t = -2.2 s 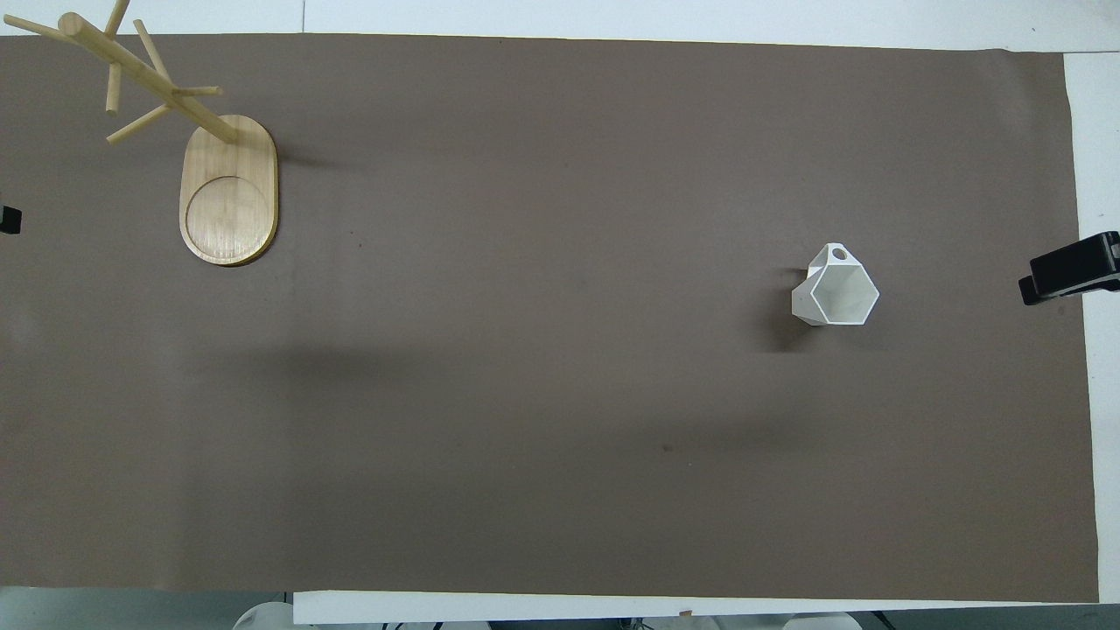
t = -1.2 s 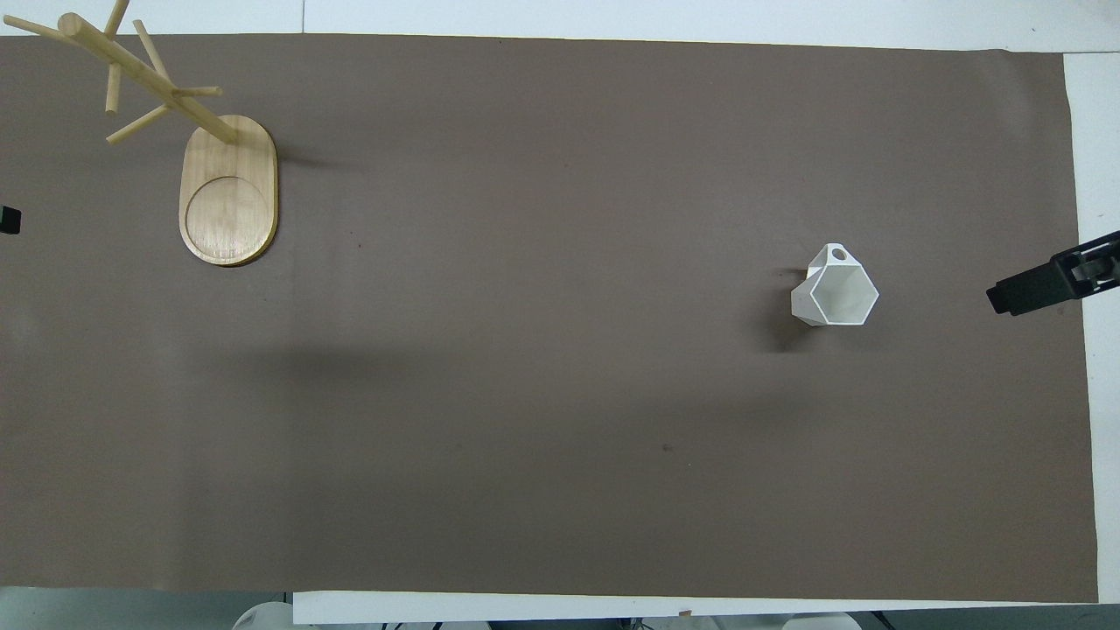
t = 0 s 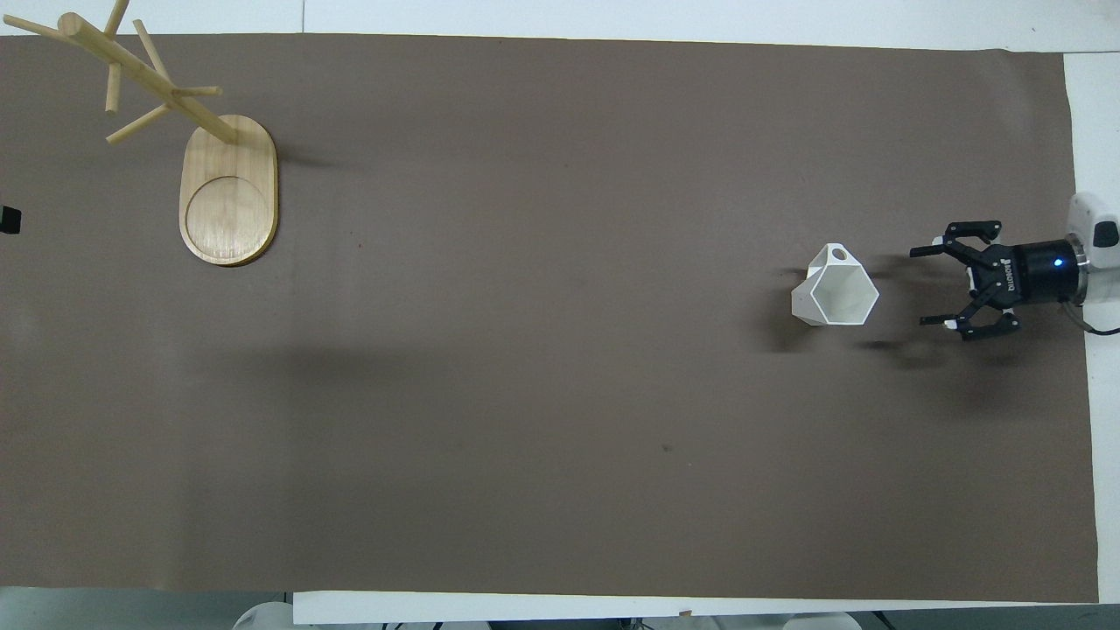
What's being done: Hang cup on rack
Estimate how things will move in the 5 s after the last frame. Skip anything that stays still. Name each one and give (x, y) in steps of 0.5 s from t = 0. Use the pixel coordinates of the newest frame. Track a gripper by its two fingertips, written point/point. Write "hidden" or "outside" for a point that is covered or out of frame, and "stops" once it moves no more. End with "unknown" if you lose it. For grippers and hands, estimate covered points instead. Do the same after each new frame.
white hexagonal cup: (835, 289) (835, 289) (835, 289) (835, 289) (834, 290) (833, 290) (828, 290) (818, 290) (672, 260) (550, 240) (516, 240)
robot's left gripper: (5, 221)/outside (5, 221)/outside (5, 221)/outside (5, 221)/outside (5, 221)/outside (5, 221)/outside (5, 221)/outside (6, 221)/outside (59, 211)/outside (365, 240)/(272, 270) (469, 254)/(389, 295)
robot's right gripper: (907, 255)/(916, 317) (865, 277)/(870, 339) (843, 276)/(847, 338) (841, 272)/(843, 334) (819, 272)/(823, 334) (815, 268)/(817, 330) (807, 271)/(810, 333) (789, 276)/(793, 326) (653, 227)/(656, 283) (517, 229)/(513, 286) (502, 225)/(495, 285)

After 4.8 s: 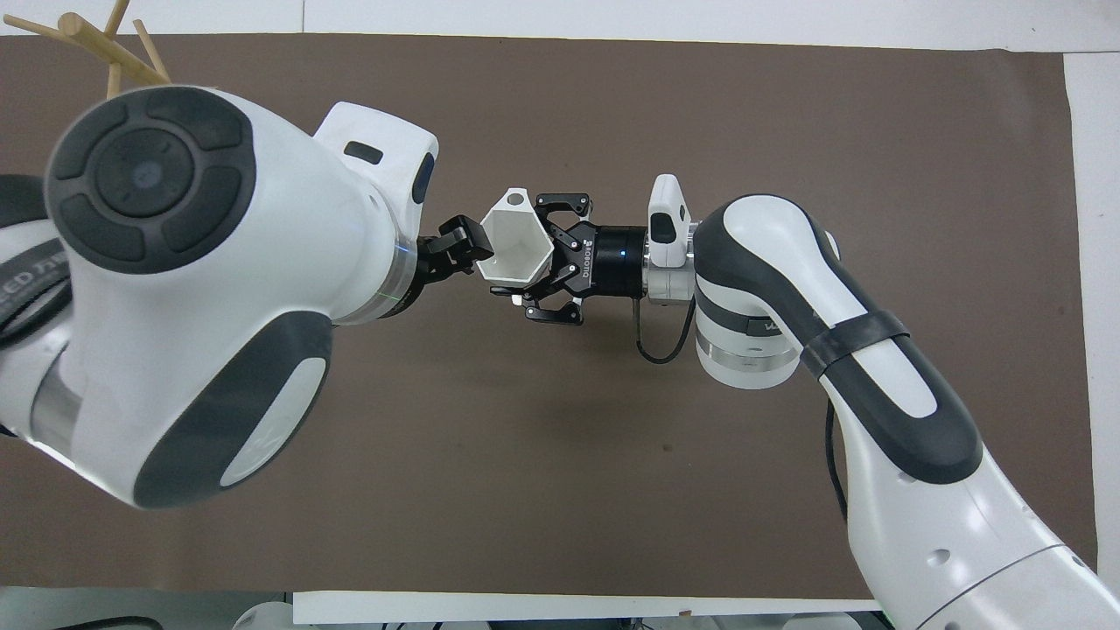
white hexagonal cup: (516, 240) (516, 240) (515, 240) (511, 240) (497, 229) (453, 181) (337, 116) (303, 107) (271, 105) (248, 108) (224, 120)
robot's left gripper: (457, 262)/(371, 302) (491, 238)/(419, 278) (495, 264)/(465, 281) (483, 268)/(477, 272) (471, 258)/(467, 261) (427, 207)/(423, 211) (317, 155)/(315, 160) (290, 141)/(289, 145) (265, 138)/(264, 142) (245, 140)/(245, 144) (225, 149)/(224, 159)
robot's right gripper: (500, 227)/(494, 286) (501, 226)/(495, 285) (497, 225)/(490, 284) (497, 225)/(489, 284) (535, 199)/(523, 274) (697, 201)/(695, 273) (839, 215)/(849, 285) (930, 187)/(937, 263) (1022, 158)/(990, 235) outside/(1053, 264) outside/(1065, 277)

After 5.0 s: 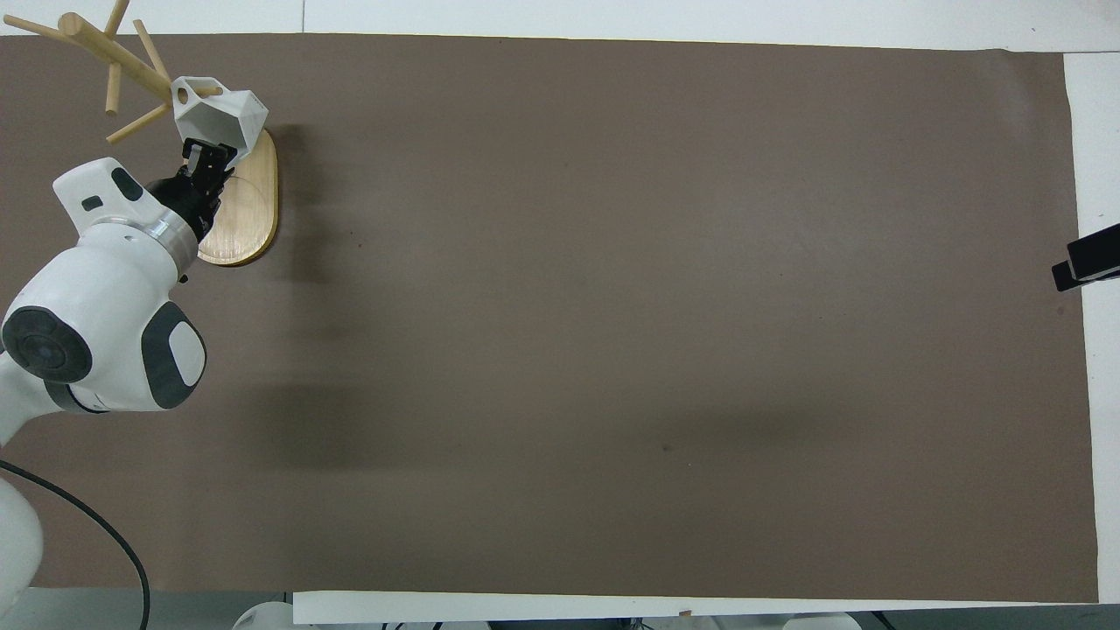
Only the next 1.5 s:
robot's left gripper: (224, 148)/(223, 160) (226, 169)/(221, 203) (169, 192)/(134, 263) (127, 175)/(61, 235)
robot's right gripper: outside/(1063, 277) outside/(1047, 291) stops

